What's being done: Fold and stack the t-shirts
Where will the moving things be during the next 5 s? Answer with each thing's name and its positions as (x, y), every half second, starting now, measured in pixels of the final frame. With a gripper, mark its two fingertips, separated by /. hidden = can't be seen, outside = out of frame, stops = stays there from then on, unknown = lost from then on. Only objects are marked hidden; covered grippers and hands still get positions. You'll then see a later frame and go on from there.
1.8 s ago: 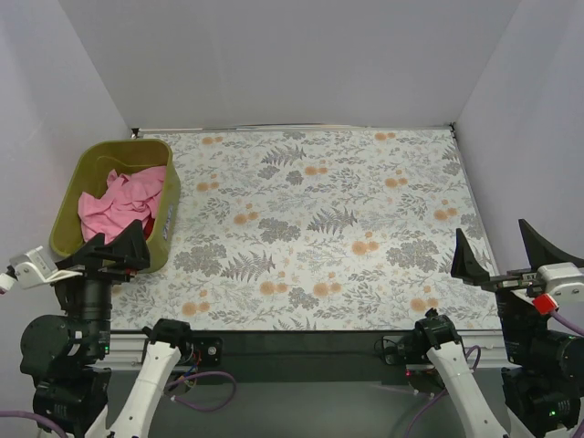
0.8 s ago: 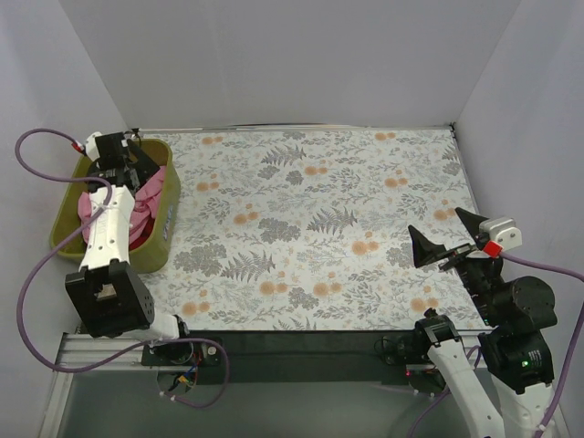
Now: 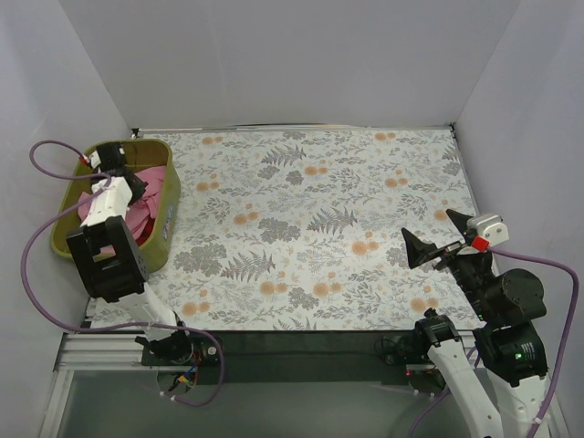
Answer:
pink t-shirt: (120, 206) (173, 160) (394, 173) (384, 227) (376, 269) (369, 267) (358, 269) (351, 270) (354, 265) stops
robot's left gripper: (137, 197)/(140, 194) (190, 109)/(193, 108) (378, 125)/(382, 127) (269, 205)/(284, 201) (288, 226)/(315, 229) (296, 268)/(324, 273) (280, 257)/(308, 256) (233, 240)/(259, 231) (240, 258)/(267, 254) (249, 269)/(275, 272) (245, 252)/(271, 257)
robot's right gripper: (403, 226)/(443, 209) (399, 224)/(438, 206) (403, 219)/(444, 204) (404, 224)/(444, 211) (375, 243)/(404, 239) (354, 263)/(370, 264) (351, 264)/(353, 264) (274, 245)/(274, 245) (309, 231)/(327, 227) (374, 251)/(392, 252) (376, 253)/(395, 253)

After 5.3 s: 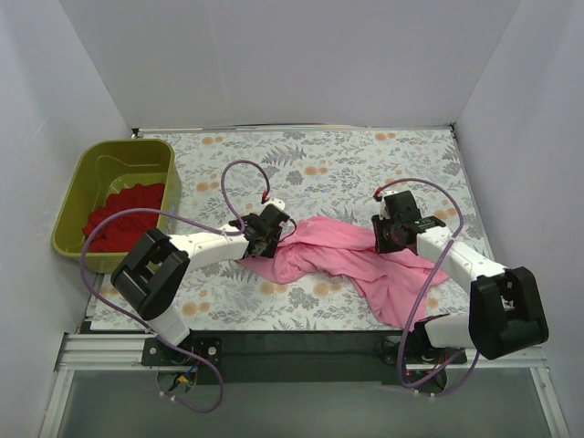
pink t-shirt: (356, 265) (357, 257) (358, 250) (362, 245) (363, 245) (362, 245) (352, 252) (336, 264) (331, 266) (330, 266) (325, 257)
robot's left gripper: (252, 243)/(266, 248) (250, 243)/(260, 246) (244, 228)/(256, 230) (243, 203)/(271, 205) (265, 256)/(292, 253) (273, 248)/(292, 246) (277, 229)/(281, 229) (253, 240)/(256, 240) (226, 237)/(244, 236) (241, 235)/(262, 231) (245, 245)/(264, 240)
robot's right gripper: (376, 248)/(382, 247) (374, 248)/(377, 247) (382, 195)/(383, 195) (385, 173)/(398, 171) (372, 242)/(384, 242) (365, 277)/(378, 276) (370, 281)/(385, 281) (318, 317)/(320, 316) (329, 250)/(340, 248) (386, 218)/(394, 219) (381, 227)/(386, 228)

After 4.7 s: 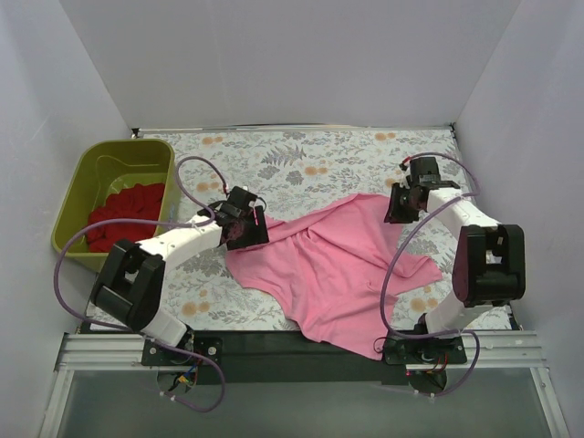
pink t-shirt: (330, 266) (321, 250) (318, 235) (314, 220) (313, 214) (313, 214) (313, 213) (312, 211) (311, 210) (309, 209) (312, 176)
robot's left gripper: (245, 245)/(266, 240) (243, 215)/(261, 209) (245, 174)/(269, 167) (265, 249)/(292, 246) (278, 299)/(300, 298) (278, 302)/(299, 303) (286, 303)/(290, 303) (282, 293)/(285, 293) (277, 291)/(280, 292) (263, 277)/(266, 276) (223, 150)/(226, 148)
robot's right gripper: (385, 220)/(390, 221) (385, 212)/(390, 214) (399, 186)/(411, 191) (383, 228)/(402, 233) (379, 261)/(398, 264) (380, 267)/(399, 270) (381, 271)/(400, 275) (384, 277)/(399, 281) (387, 276)/(396, 278) (389, 275)/(390, 275) (425, 158)/(426, 159)

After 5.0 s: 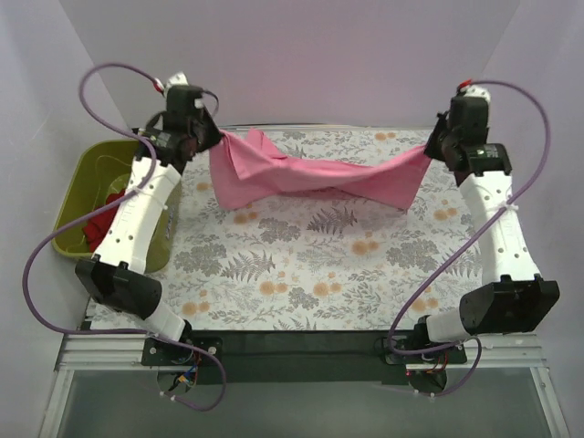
pink t-shirt: (312, 176) (324, 128) (324, 126) (323, 124) (320, 142) (315, 174) (310, 206) (312, 204) stops
robot's left gripper: (216, 136)/(220, 134) (162, 82)/(166, 79) (133, 60)/(137, 58) (201, 54)/(205, 52) (183, 68)/(187, 66) (211, 224)/(214, 223) (215, 248)/(217, 246) (214, 244)/(217, 242) (218, 214)/(221, 213) (221, 206)/(224, 205) (223, 204)/(227, 204)
robot's right gripper: (431, 147)/(432, 147) (497, 107)/(498, 107) (492, 90)/(494, 90) (445, 76)/(446, 76) (463, 92)/(464, 92) (421, 207)/(422, 207) (408, 248)/(409, 248) (415, 256)/(416, 257) (421, 247)/(422, 248) (422, 244)/(422, 245) (422, 238)/(422, 239)

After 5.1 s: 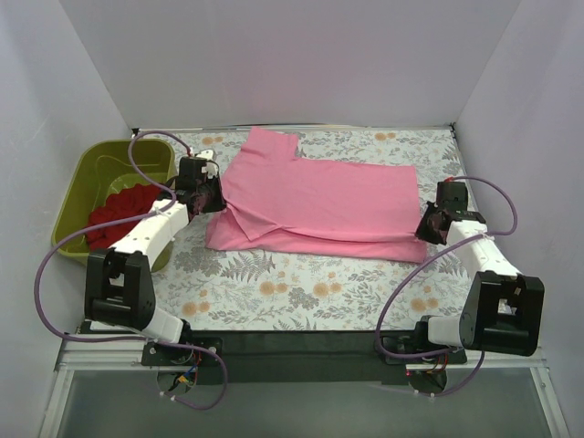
robot's left gripper: (223, 204)/(227, 203) (227, 195)/(230, 195) (232, 190)/(238, 190) (214, 196)/(239, 189) (199, 238)/(221, 225) (204, 242)/(222, 232) (211, 237)/(214, 235) (208, 253)/(213, 251) (195, 248)/(216, 235) (212, 253)/(223, 247) (213, 256)/(221, 251)
robot's right gripper: (421, 237)/(422, 237) (419, 243)/(420, 244) (417, 245)/(421, 247) (414, 225)/(431, 233) (421, 250)/(433, 262) (416, 253)/(426, 264) (424, 258)/(425, 259) (435, 261)/(438, 264) (391, 220)/(403, 223) (268, 227)/(274, 220) (251, 243)/(255, 235)

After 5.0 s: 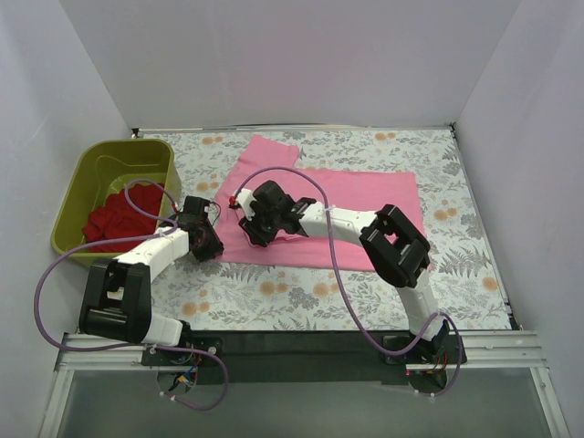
robot's left gripper: (213, 256)/(221, 251) (213, 256)/(221, 251) (213, 256)/(220, 252) (213, 256)/(220, 252) (213, 256)/(220, 252) (213, 256)/(220, 252) (211, 255)/(225, 248) (220, 243)/(238, 235) (221, 252)/(233, 244) (216, 243)/(234, 232) (228, 256)/(246, 247)
robot's right gripper: (251, 243)/(255, 235) (248, 247)/(252, 241) (252, 240)/(253, 237) (257, 236)/(257, 236) (279, 214)/(279, 213) (286, 207)/(287, 206) (295, 204)/(301, 199) (381, 215)/(389, 215) (409, 245)/(413, 248) (392, 232)/(401, 234) (350, 257)/(363, 256)

